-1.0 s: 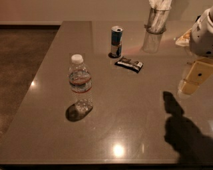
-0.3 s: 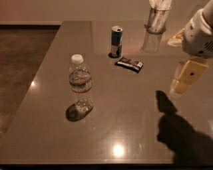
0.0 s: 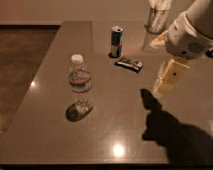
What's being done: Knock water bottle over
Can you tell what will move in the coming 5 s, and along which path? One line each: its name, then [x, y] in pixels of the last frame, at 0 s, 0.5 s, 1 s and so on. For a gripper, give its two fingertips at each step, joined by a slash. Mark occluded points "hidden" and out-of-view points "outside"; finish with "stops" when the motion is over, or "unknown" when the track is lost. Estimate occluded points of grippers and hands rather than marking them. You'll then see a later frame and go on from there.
clear plastic water bottle: [81, 84] [81, 84] [81, 84] [81, 84] [81, 84] [88, 79] [96, 73] [105, 70] [117, 74] [118, 78] [116, 84]
robot gripper: [157, 95]/[150, 45] [126, 99]/[120, 47] [102, 104]/[100, 52] [86, 103]/[90, 58] [75, 95]/[79, 66] [82, 87]/[86, 64] [89, 79]/[92, 62] [98, 75]/[101, 62] [111, 80]/[113, 66] [112, 84]/[113, 70] [109, 89]/[111, 76]

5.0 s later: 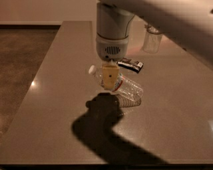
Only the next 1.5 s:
clear plastic water bottle: [116, 84] [115, 86] [114, 87] [113, 89]
robot gripper: [109, 89]/[111, 76] [107, 93]/[108, 79] [105, 101]/[108, 80] [105, 109]/[108, 80]

